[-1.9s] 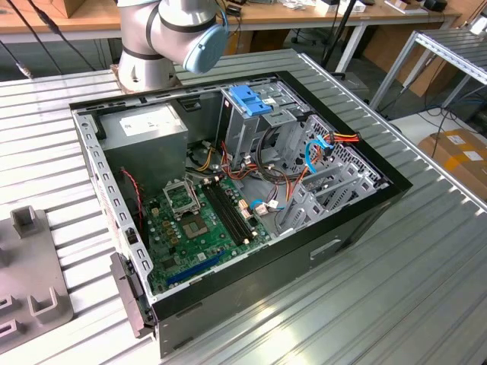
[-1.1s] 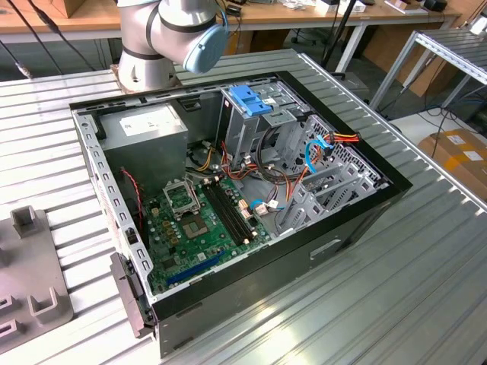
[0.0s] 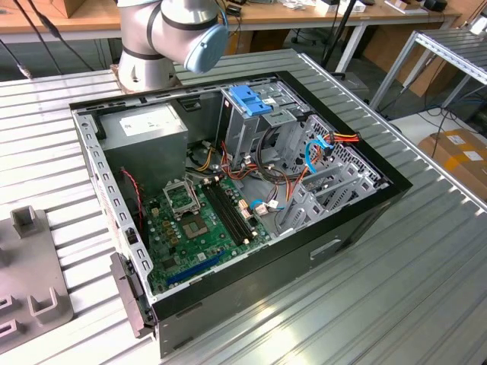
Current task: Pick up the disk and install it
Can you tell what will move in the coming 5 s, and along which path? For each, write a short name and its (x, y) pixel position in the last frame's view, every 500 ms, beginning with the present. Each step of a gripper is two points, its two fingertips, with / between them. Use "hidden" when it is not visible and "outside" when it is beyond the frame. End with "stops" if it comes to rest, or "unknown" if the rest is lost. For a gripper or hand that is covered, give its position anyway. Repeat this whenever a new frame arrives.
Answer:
hard disk in blue caddy: hidden hidden hidden hidden hidden hidden hidden (5, 124) (10, 112) (15, 97) (17, 87)

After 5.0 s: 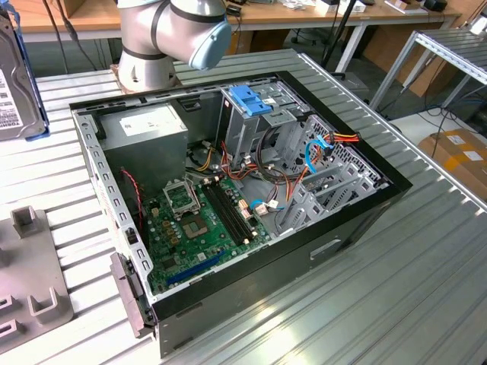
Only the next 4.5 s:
hard disk in blue caddy: (17, 87) (21, 81) (24, 78) (27, 77) (33, 75) (40, 73) (50, 71) (52, 70) (62, 69) (76, 66)
gripper: outside outside outside outside outside outside (3, 34)/(7, 48) (10, 33)/(15, 47) (20, 33)/(25, 46) (43, 31)/(48, 44)

